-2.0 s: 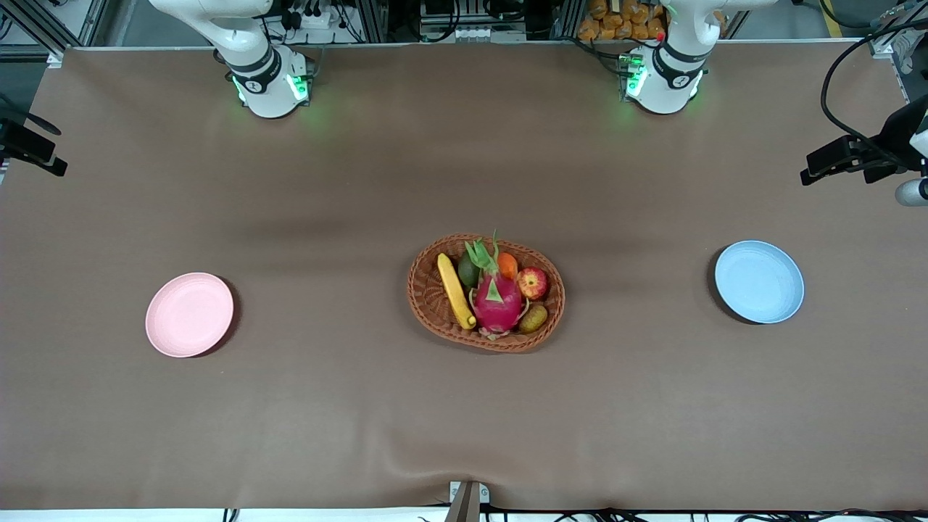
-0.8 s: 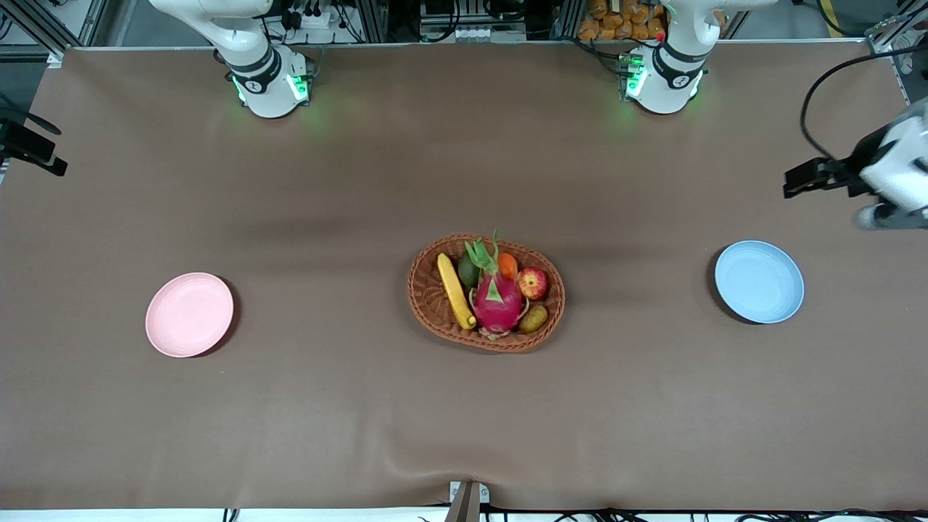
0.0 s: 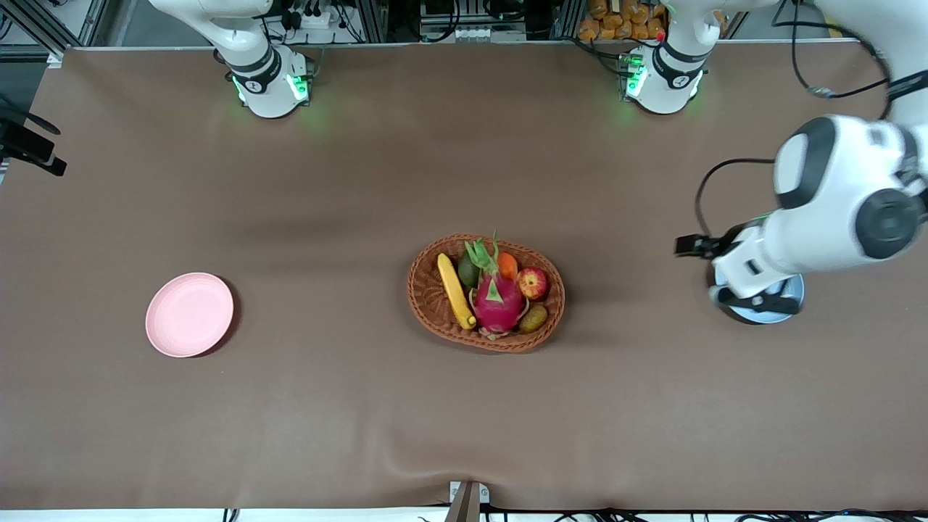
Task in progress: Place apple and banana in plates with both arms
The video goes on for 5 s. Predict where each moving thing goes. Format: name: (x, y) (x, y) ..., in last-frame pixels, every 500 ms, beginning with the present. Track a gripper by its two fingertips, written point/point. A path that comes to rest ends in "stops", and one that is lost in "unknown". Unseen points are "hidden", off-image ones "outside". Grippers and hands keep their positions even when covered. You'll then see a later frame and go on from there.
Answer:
red apple: (532, 284) (532, 284) (532, 284) (532, 284) (532, 284) (532, 284) (532, 285) (541, 277) (599, 273) (701, 275) (750, 271)
robot's left gripper: (683, 251)/(730, 258) (606, 267)/(648, 280) (554, 266)/(592, 284) (537, 271)/(571, 294) (523, 266)/(555, 290) (521, 270)/(551, 295) (521, 273)/(549, 295) (528, 274)/(551, 293) (573, 248)/(603, 265) (692, 270)/(727, 278) (742, 266)/(773, 268)
robot's right gripper: (2, 166)/(62, 170) outside/(38, 163) outside/(5, 138) outside outside outside outside outside outside outside outside

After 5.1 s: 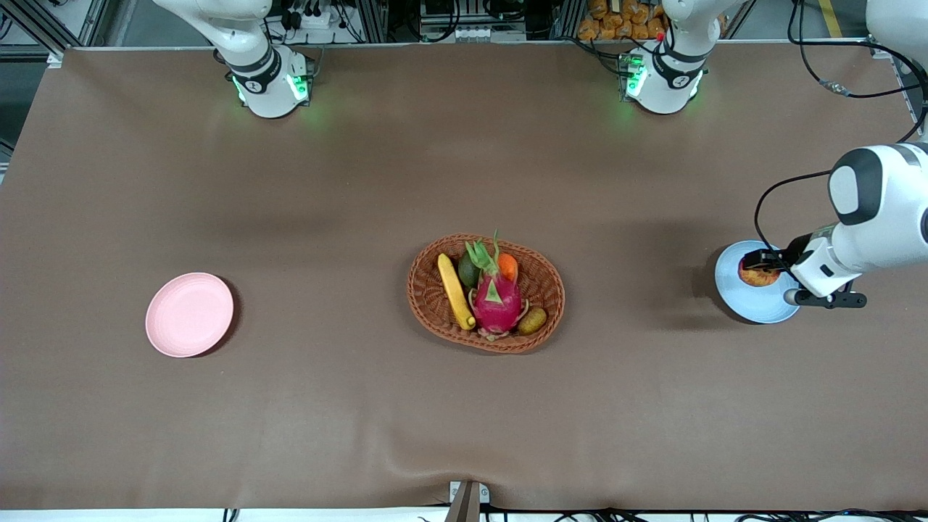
robot's left gripper: (747, 266)/(778, 267) (765, 271)/(792, 273) (755, 272)/(781, 274) (757, 271)/(792, 274) (776, 274)/(814, 278) (791, 272)/(832, 279) (801, 277)/(845, 285) (810, 287)/(858, 297) (795, 254)/(851, 260) (769, 185)/(830, 183) (802, 160)/(864, 157)
robot's right gripper: outside outside outside outside outside outside outside/(28, 139) (73, 122)/(144, 105) (236, 199)/(289, 162) (338, 295)/(380, 261) (420, 305)/(452, 281)

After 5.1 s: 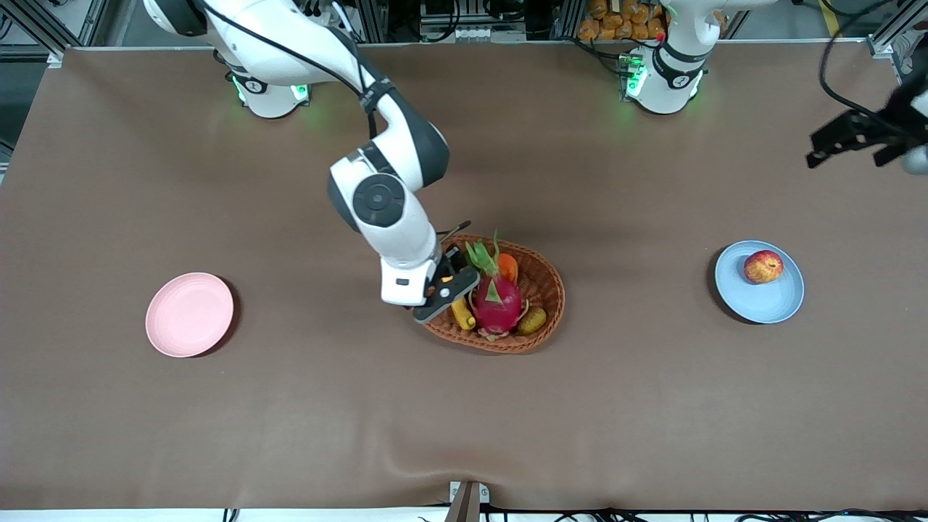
yellow banana: (455, 291) (455, 291) (455, 291) (455, 291) (455, 291) (455, 291) (457, 291) (460, 291) (455, 295) (429, 289) (295, 301)
robot's left gripper: (812, 164)/(874, 162) (817, 179)/(878, 177) (804, 183)/(864, 183) (809, 183)/(870, 183) stops
robot's right gripper: (425, 302)/(456, 279) (442, 306)/(464, 290) (445, 306)/(467, 291) (453, 319)/(474, 306) (458, 320)/(480, 307) (464, 325)/(483, 313) (467, 324)/(481, 315) (469, 323)/(475, 319) (462, 331)/(468, 328) (440, 327)/(446, 323) (279, 351)/(286, 347)

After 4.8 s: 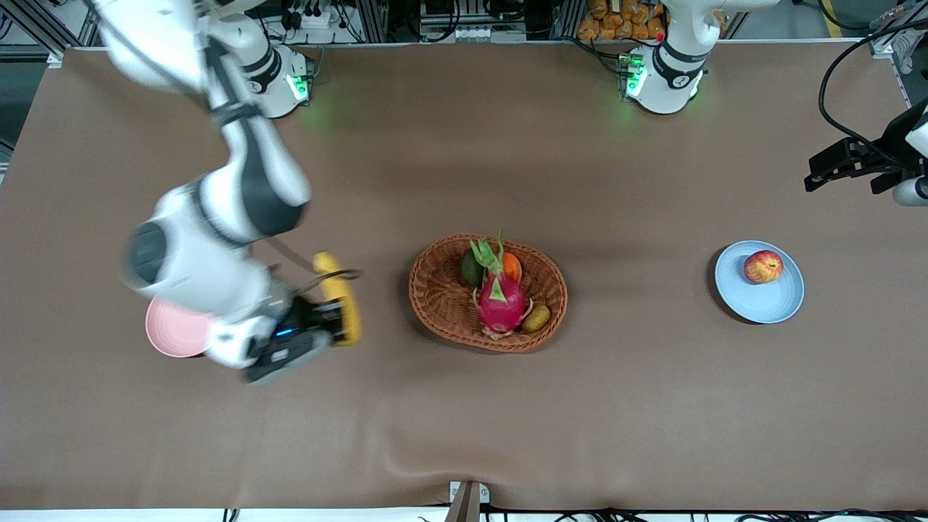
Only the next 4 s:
yellow banana: (339, 299) (197, 307) (168, 301) (187, 298) stops
robot's right gripper: (334, 343)/(342, 339) (193, 352)/(200, 348) (165, 341)/(171, 337) (177, 341)/(188, 333) (156, 359)/(189, 334) (106, 357)/(149, 324) (111, 292)/(160, 275) (41, 228)/(96, 222) (13, 172)/(70, 168)

